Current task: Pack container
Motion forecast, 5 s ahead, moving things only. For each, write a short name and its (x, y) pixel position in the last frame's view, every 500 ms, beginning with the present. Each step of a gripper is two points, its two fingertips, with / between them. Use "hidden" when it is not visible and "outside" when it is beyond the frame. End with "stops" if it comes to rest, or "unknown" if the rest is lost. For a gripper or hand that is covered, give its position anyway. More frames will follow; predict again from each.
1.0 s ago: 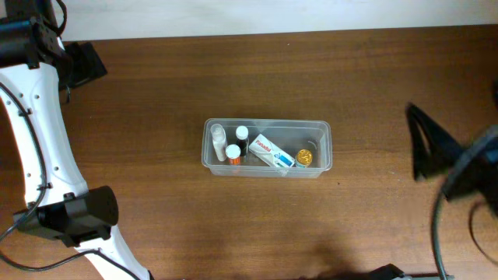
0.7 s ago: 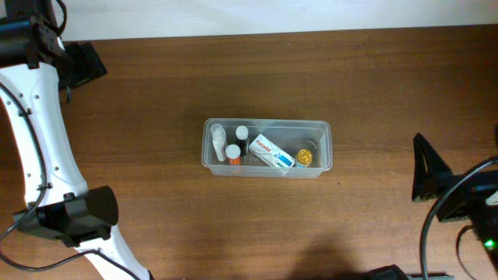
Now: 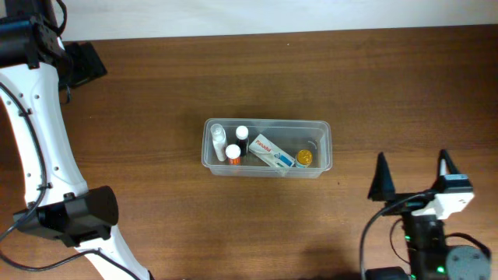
robot's left gripper: (52, 92)/(95, 72) (52, 92)/(95, 72) (52, 92)/(95, 72) (52, 92)/(95, 72) (52, 92)/(95, 72) (52, 92)/(95, 72) (52, 92)/(95, 72) (52, 92)/(95, 72) (49, 84)/(91, 62) outside/(33, 56) outside/(23, 209)
robot's right gripper: (382, 153)/(434, 151) (369, 158)/(416, 156) (368, 159)/(414, 156) (354, 163)/(395, 160) (346, 171)/(385, 167) stops

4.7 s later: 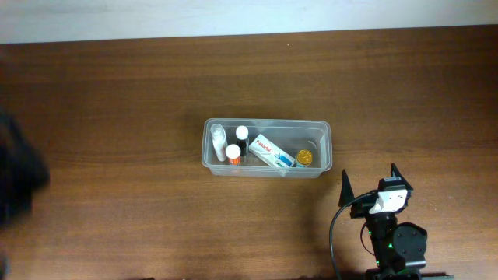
robot's left gripper: outside/(6, 112) outside/(41, 245) (24, 248)/(78, 220) (58, 189)/(100, 168) (89, 179)/(128, 166) (101, 177)/(140, 167) (110, 182)/(147, 171) (114, 185)/(152, 175) stops

